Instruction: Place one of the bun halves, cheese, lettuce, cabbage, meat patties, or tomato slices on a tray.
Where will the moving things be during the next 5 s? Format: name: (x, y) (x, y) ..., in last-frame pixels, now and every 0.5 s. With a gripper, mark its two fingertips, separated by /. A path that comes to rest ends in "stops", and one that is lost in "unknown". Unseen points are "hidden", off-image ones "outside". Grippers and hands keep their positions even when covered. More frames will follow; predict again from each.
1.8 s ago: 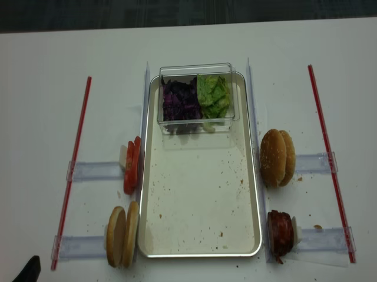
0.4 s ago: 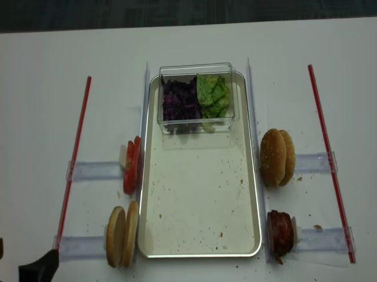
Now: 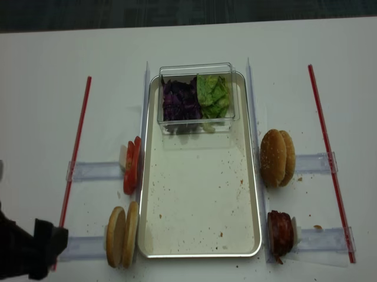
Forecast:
black robot gripper: (61, 234)/(67, 234) (71, 232)/(79, 232) (77, 230)/(85, 231) (90, 227)/(97, 228) (112, 239)/(120, 239) (133, 259)/(142, 259) (138, 261)/(151, 261) (141, 242)/(158, 246) (134, 239)/(155, 243) (127, 237)/(152, 241) (126, 235)/(147, 238)

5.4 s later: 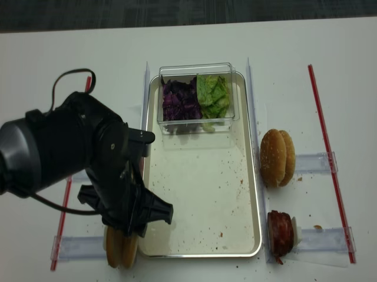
plain bottom bun half: (131, 235) (128, 236) (129, 230) (138, 206) (155, 184) (179, 186) (192, 189) (196, 188) (195, 192) (196, 192) (197, 189)
black robot gripper: (126, 234)/(143, 237) (125, 235)/(135, 236) (125, 228)/(133, 229) (133, 200)/(142, 203) (148, 179)/(157, 182) (171, 181)/(180, 185) (183, 184)/(192, 186) (187, 184)/(195, 184) (186, 188)/(193, 188) (186, 186)/(193, 186) (184, 180)/(194, 181)

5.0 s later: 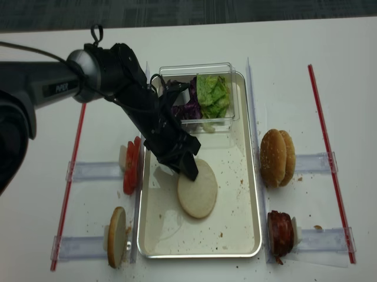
black robot gripper: (184, 180)/(194, 180) (179, 176)/(193, 181) (178, 166)/(194, 171) (175, 153)/(195, 160) (148, 118)/(171, 129) (126, 96)/(150, 109) (89, 89)/(115, 96) (70, 86)/(97, 89) (61, 74)/(89, 79) (48, 99)/(71, 102) (35, 137)/(52, 138)

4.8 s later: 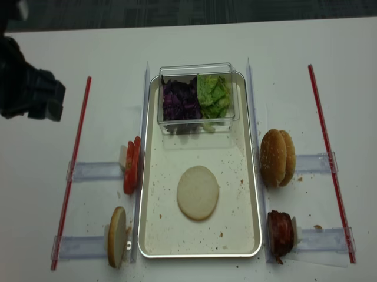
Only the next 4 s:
black robot gripper: (40, 119)/(59, 120) (25, 177)/(36, 175) (24, 213)/(32, 213) (34, 249)/(39, 249) (32, 258)/(36, 257) (29, 258)/(34, 257) (28, 257)/(33, 256) (27, 255)/(31, 255) (25, 254)/(29, 253)

